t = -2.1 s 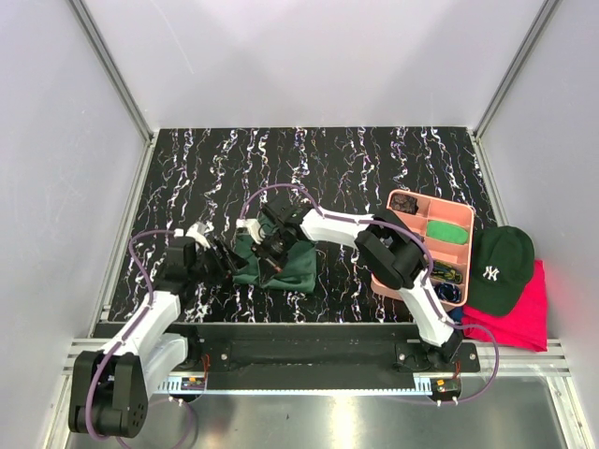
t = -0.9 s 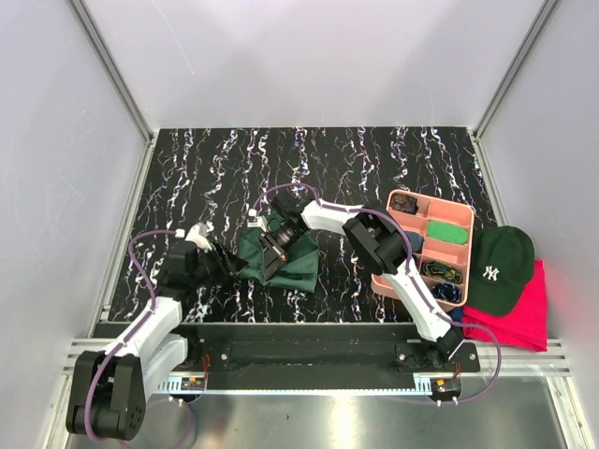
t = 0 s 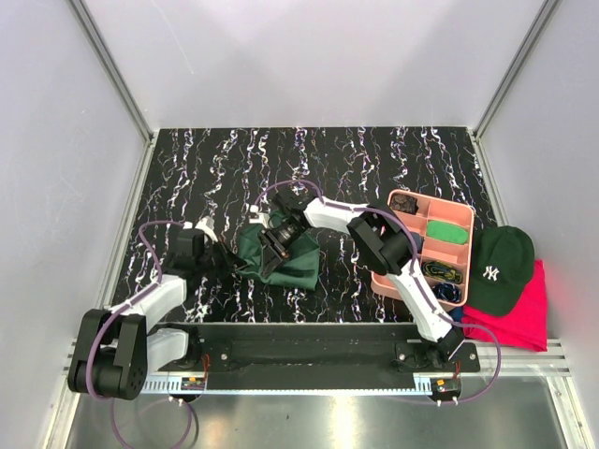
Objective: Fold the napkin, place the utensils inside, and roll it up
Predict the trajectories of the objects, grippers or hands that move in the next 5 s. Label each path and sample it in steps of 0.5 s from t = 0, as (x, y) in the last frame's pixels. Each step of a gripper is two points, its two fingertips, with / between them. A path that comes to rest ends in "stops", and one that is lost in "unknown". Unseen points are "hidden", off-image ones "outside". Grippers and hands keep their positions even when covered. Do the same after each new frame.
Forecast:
dark green napkin: (280, 255) (277, 250) (275, 250) (275, 250) (274, 248) (272, 246) (271, 243) (271, 243) (273, 245) (277, 253) (280, 261)
right gripper: (264, 276)/(285, 259) (268, 263)/(285, 254) (272, 274)/(288, 277) (284, 276)/(298, 281) (287, 272)/(300, 277) (282, 270)/(296, 276) (266, 282)/(283, 289) (265, 285)/(281, 290) (262, 278)/(279, 282) (265, 280)/(283, 280) (266, 288)/(284, 280)

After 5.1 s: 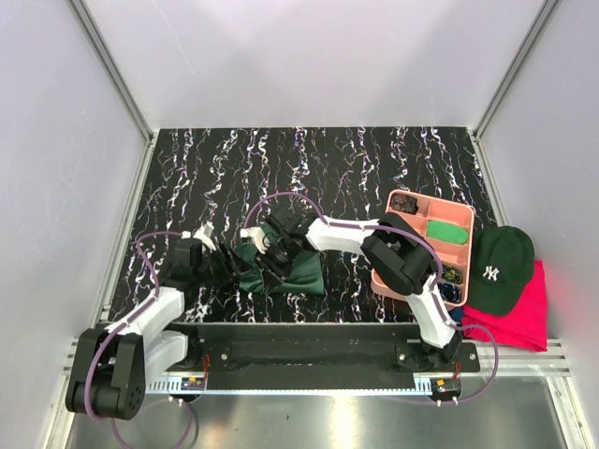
dark green napkin: (281, 263) (282, 264) (274, 256) (272, 254) (274, 254) (274, 253) (275, 251) (277, 249) (282, 255) (287, 267) (290, 270)
left gripper: (240, 278)/(252, 268) (241, 280)/(250, 273) (243, 280)/(250, 275) (243, 279)/(250, 275) (242, 278)/(248, 274) (241, 278)/(247, 273) (241, 274)/(246, 270) (240, 268)/(245, 262) (238, 262)/(246, 253) (239, 264)/(252, 253) (244, 275)/(257, 266)
right gripper: (266, 290)/(284, 280) (267, 290)/(285, 275) (268, 281)/(285, 270) (276, 277)/(292, 279) (277, 288)/(294, 293) (277, 295)/(295, 297) (273, 288)/(290, 290) (269, 282)/(286, 285) (267, 278)/(285, 280) (269, 286)/(289, 279) (271, 290)/(293, 276)

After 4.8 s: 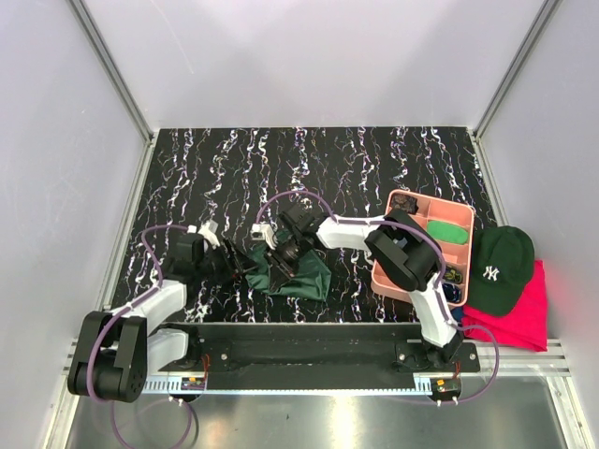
right gripper: (271, 291)/(292, 278) (271, 289)/(295, 273) (271, 290)/(295, 273) (282, 283)/(301, 275) (282, 294)/(299, 297) (280, 296)/(298, 302) (282, 290)/(300, 294) (282, 292)/(303, 288) (282, 294)/(306, 280) (283, 292)/(307, 276) (284, 291)/(308, 275)

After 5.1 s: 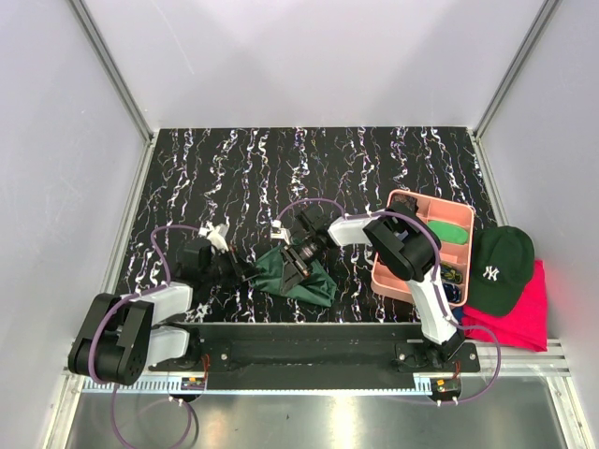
left gripper: (253, 276)/(259, 272) (255, 275)/(261, 272) (255, 273)/(260, 269) (253, 271)/(259, 267) (248, 271)/(257, 264) (243, 273)/(256, 263) (247, 277)/(260, 266) (251, 278)/(265, 268) (254, 274)/(264, 268) (258, 269)/(265, 265) (258, 264)/(264, 260)
right gripper: (284, 291)/(308, 275) (284, 286)/(305, 275) (283, 301)/(301, 302) (280, 305)/(297, 310) (277, 293)/(295, 297) (279, 287)/(297, 286) (280, 284)/(301, 272) (279, 283)/(303, 267) (279, 283)/(303, 266) (285, 274)/(304, 268) (282, 290)/(298, 295)

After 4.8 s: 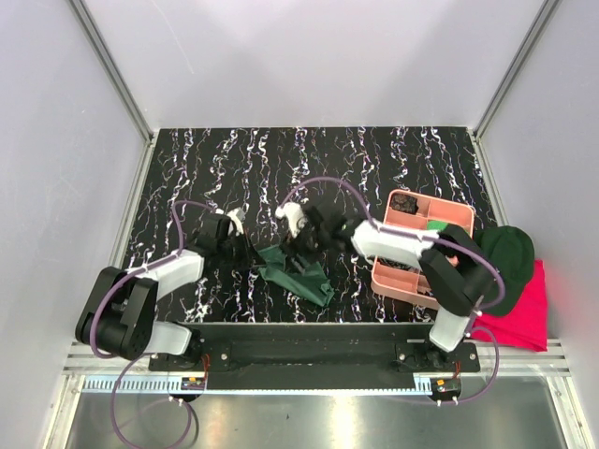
dark green napkin: (297, 272) (296, 268) (294, 268) (290, 273) (285, 278) (284, 274) (284, 274) (285, 274) (286, 273) stops
left gripper: (259, 266)/(266, 262) (257, 263)/(262, 259) (254, 265)/(261, 260) (250, 270)/(260, 264) (246, 276)/(258, 268) (247, 275)/(256, 269) (249, 271)/(257, 265) (249, 265)/(259, 258) (248, 259)/(260, 251) (248, 261)/(261, 252) (249, 270)/(261, 262)
right gripper: (289, 267)/(305, 270) (278, 299)/(294, 304) (277, 290)/(295, 292) (276, 286)/(296, 281) (275, 283)/(297, 271) (277, 271)/(297, 266) (278, 288)/(295, 292) (278, 290)/(295, 293) (279, 282)/(297, 280) (279, 279)/(299, 271) (277, 279)/(300, 268)

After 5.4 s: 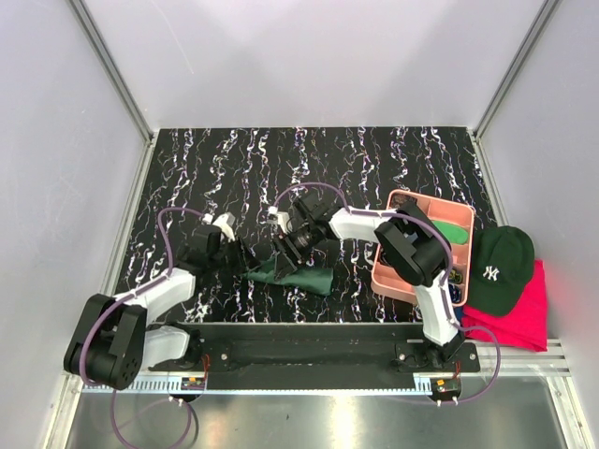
dark green napkin: (290, 276) (289, 270) (290, 271) (292, 271) (297, 266) (298, 267) (297, 262) (311, 239) (341, 218) stops
left gripper: (250, 271)/(261, 265) (253, 268)/(263, 262) (252, 264)/(263, 258) (251, 263)/(263, 255) (254, 256)/(268, 246) (254, 261)/(268, 252) (255, 259)/(269, 249) (254, 259)/(268, 248) (250, 256)/(264, 244) (242, 247)/(256, 232) (229, 242)/(244, 222)
right gripper: (276, 278)/(299, 266) (284, 270)/(301, 269) (278, 284)/(295, 289) (282, 274)/(298, 279) (285, 268)/(303, 264) (284, 267)/(298, 262) (284, 262)/(297, 257) (300, 237)/(309, 237) (327, 212)/(340, 214) (330, 211)/(343, 212) (343, 201)/(354, 206)

